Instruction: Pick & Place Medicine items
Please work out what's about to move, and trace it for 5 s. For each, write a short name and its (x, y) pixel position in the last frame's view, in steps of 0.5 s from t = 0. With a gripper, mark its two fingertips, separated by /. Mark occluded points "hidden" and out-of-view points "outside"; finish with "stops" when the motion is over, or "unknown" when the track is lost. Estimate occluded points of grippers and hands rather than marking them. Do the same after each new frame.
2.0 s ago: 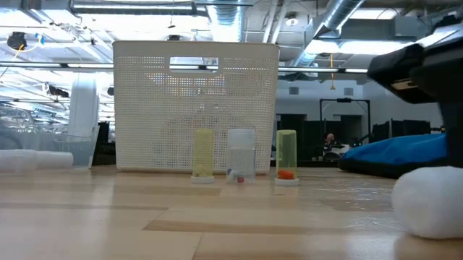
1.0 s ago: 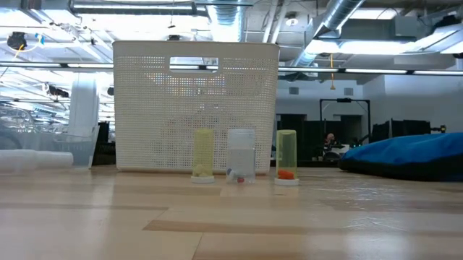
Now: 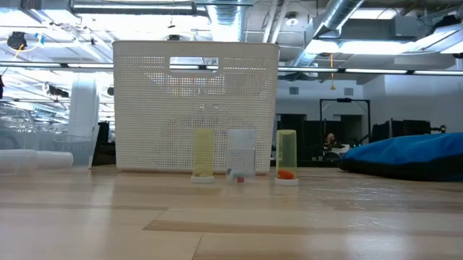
robot's left gripper: outside outside outside outside outside outside (28, 57)/(24, 56) (6, 119)/outside (22, 120)/(10, 124) (47, 28)/(26, 3) outside
robot's right gripper: outside outside outside outside outside outside outside outside outside (294, 11)/(294, 29) (332, 31)/(321, 60)

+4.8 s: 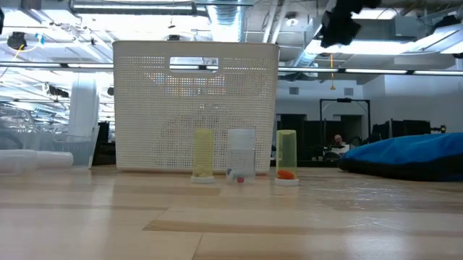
yellow bottle with orange pills: (287, 157) (287, 157) (287, 157) (288, 158) (288, 126) hidden hidden hidden hidden hidden hidden
robot's right gripper: (333, 23)/(324, 47) (308, 65)/(298, 84) (287, 124)/(281, 129) (284, 127)/(281, 130) (290, 116)/(287, 119) outside outside outside outside outside outside

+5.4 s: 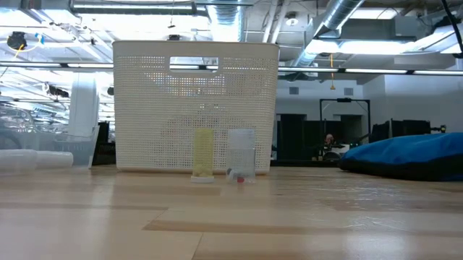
yellow bottle with orange pills: hidden hidden hidden hidden hidden hidden hidden (113, 84) (104, 96) (95, 113) hidden
robot's left gripper: outside outside outside outside outside (137, 25)/(143, 27) (126, 69)/(132, 71) (117, 82)/(121, 85) (108, 101)/(112, 105) (104, 112)/(107, 116) (103, 117)/(107, 123)

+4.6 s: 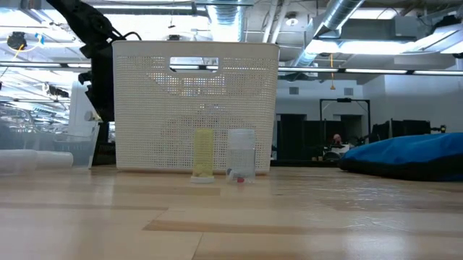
robot's left gripper: (102, 115)/(105, 119) (103, 117)/(108, 124) (105, 112)/(111, 119) (105, 67)/(114, 72) outside outside outside (173, 55)/(166, 45) (213, 102)/(218, 99) (205, 118)/(212, 117) (208, 123)/(213, 121)

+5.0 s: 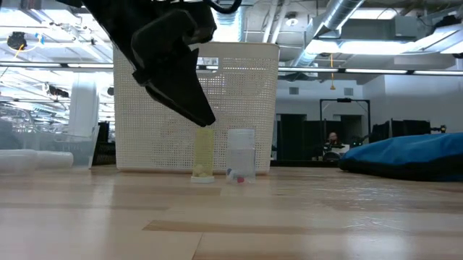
yellow bottle with pale pills: (203, 156) (203, 156) (204, 156) (197, 131) (127, 76) (45, 65) (62, 93) (81, 111) hidden hidden hidden
robot's left gripper: (208, 123)/(213, 121) (206, 131)/(210, 129) (208, 134)/(210, 132) (210, 128)/(212, 126) (118, 40)/(115, 29) (48, 61)/(50, 57) (64, 80)/(72, 80) (71, 99)/(79, 98) (89, 119)/(96, 117) (88, 122)/(99, 119) (121, 83)/(131, 75)

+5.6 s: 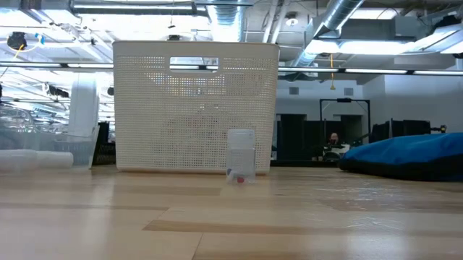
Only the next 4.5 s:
clear bottle with colorful pills: (241, 156) (241, 156) (241, 156) (241, 156) (241, 156) (241, 156) (241, 151) (173, 97) (47, 36) (9, 47)
robot's left gripper: outside outside (180, 19)/outside (223, 86)/(243, 59) (225, 120)/(244, 107) (238, 134)/(260, 124) (243, 141)/(256, 135) (214, 95)/(221, 84) (38, 22)/outside (48, 62)/(57, 56)

